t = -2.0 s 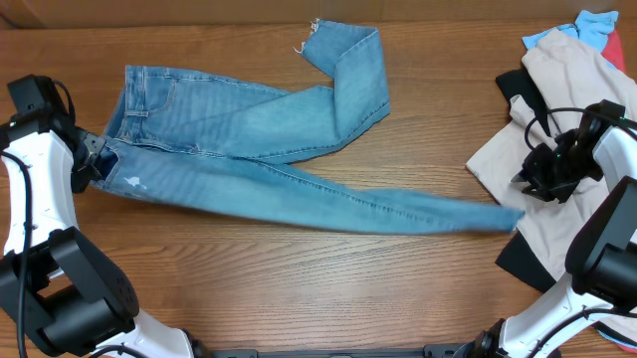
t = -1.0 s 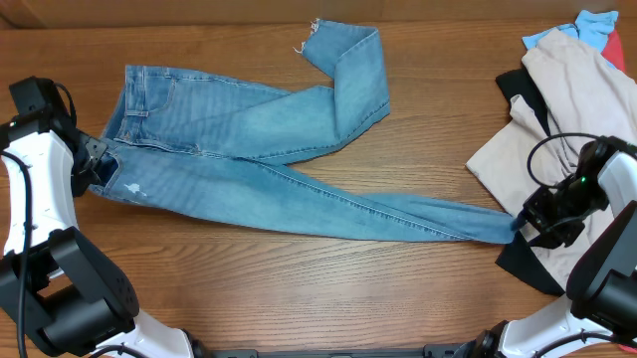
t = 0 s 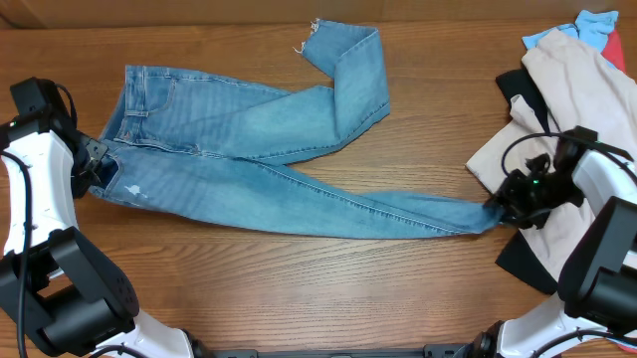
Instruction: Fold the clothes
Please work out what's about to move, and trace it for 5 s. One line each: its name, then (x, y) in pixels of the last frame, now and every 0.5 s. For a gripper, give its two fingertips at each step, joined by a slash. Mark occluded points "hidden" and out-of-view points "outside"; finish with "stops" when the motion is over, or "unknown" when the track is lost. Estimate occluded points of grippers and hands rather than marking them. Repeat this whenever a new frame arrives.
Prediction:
blue jeans: (272, 151) (274, 153) (277, 152) (285, 162) (285, 162) (284, 162) (283, 162) (281, 162) (274, 152) (269, 159) (277, 151)
robot's right gripper: (483, 205)/(495, 216) (485, 213)/(486, 214) (511, 207)/(514, 209) (505, 201)/(510, 206) (510, 215)/(519, 223) (493, 249)/(505, 258) (468, 254)/(474, 260) (479, 257)/(480, 258) (494, 226)/(494, 226) (460, 243)/(461, 244) (474, 196)/(474, 197)

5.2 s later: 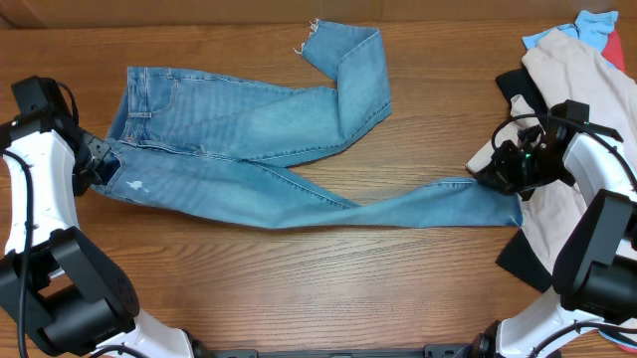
blue jeans: (280, 147) (280, 149) (280, 149) (277, 152) (277, 143) (278, 151) (265, 167) (254, 178) (255, 186) (260, 194) (258, 195)
robot's left gripper: (88, 175)/(88, 174) (88, 175)/(88, 174) (88, 175)/(88, 174) (88, 175)/(88, 174) (89, 175)/(89, 175) (103, 195)/(103, 195) (110, 230)/(111, 230) (75, 243)/(75, 243) (65, 252)/(65, 252) (57, 267)/(74, 234) (87, 192)/(110, 166)
robot's right gripper: (475, 177)/(479, 181) (523, 180)/(531, 189) (510, 217)/(517, 225) (507, 222)/(508, 222) (565, 199)/(565, 200) (573, 199)/(573, 200) (570, 200)/(570, 200) (543, 216)/(544, 217) (523, 227)/(525, 229) (521, 227)/(530, 234) (483, 164)/(506, 176)

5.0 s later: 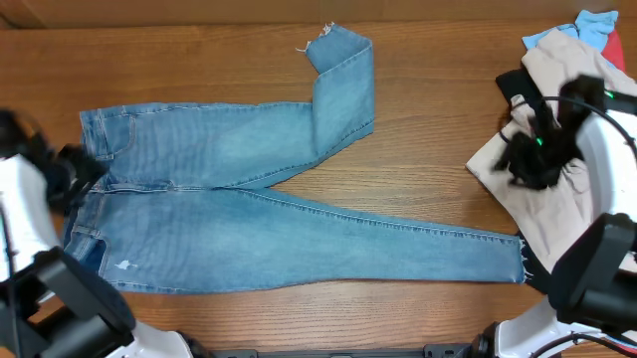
robot's left gripper: (82, 200)/(104, 173) (110, 167)/(136, 148) (115, 157)/(136, 142) (125, 168)/(145, 154) stops
robot's right gripper: (489, 174)/(508, 185) (400, 102)/(431, 102) (366, 108)/(395, 105) (360, 106)/(387, 103) (352, 114)/(366, 111) (389, 85)/(398, 84) (418, 93)/(439, 93) (408, 109)/(426, 111) (434, 113)/(434, 113) (446, 84)/(463, 87) (437, 116)/(452, 119)

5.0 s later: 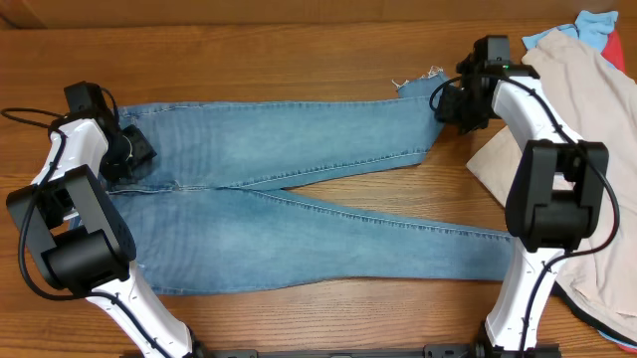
robot's right gripper: (435, 117)/(450, 120) (438, 124)/(438, 124) (457, 70)/(466, 72) (474, 110)/(482, 113) (454, 112)/(470, 118) (474, 130)/(474, 130) (480, 81)/(493, 83) (486, 116)/(500, 119) (463, 140)/(478, 146) (465, 138)/(466, 138) (486, 107)/(491, 109)

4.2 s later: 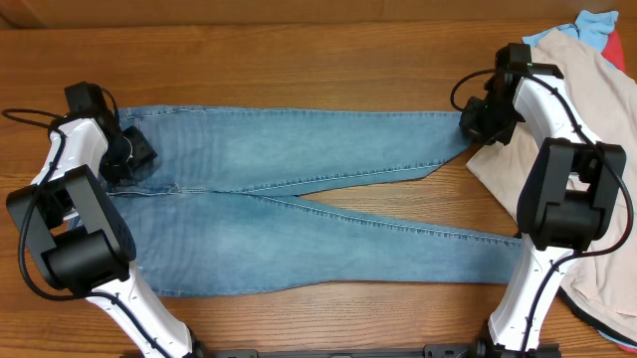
robot's right gripper: (466, 137)/(469, 138) (469, 132)/(469, 132) (494, 106)/(503, 109) (495, 112)/(505, 115) (475, 144)/(483, 147) (493, 123)/(494, 123) (506, 114)/(522, 119) (497, 131)/(513, 135) (501, 150)/(512, 156) (495, 152)/(495, 152) (512, 124)/(512, 124)

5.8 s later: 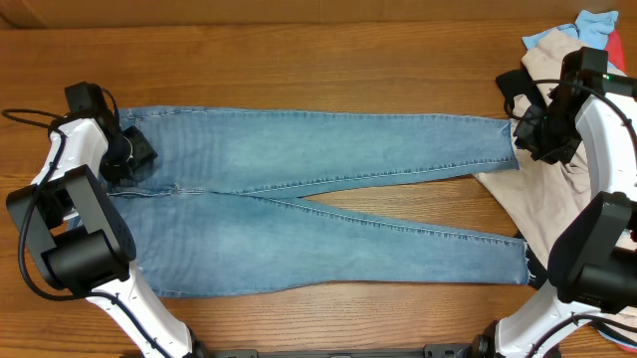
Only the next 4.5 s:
blue jeans: (283, 202) (274, 203) (267, 204) stops
robot's left gripper: (130, 172)/(150, 157) (110, 176)/(130, 161) (108, 143)/(129, 129) (125, 174)/(147, 160) (129, 188)/(148, 177) (149, 174)/(175, 164) (133, 203)/(166, 190) (138, 239)/(175, 223) (168, 269)/(201, 244) (143, 298)/(170, 260)
robot's right gripper: (519, 148)/(531, 155) (518, 149)/(531, 156) (516, 152)/(532, 160) (501, 149)/(539, 169) (492, 155)/(531, 176) (510, 150)/(553, 179) (502, 158)/(549, 185) (479, 213)/(524, 241) (470, 221)/(509, 255) (457, 234)/(493, 269)

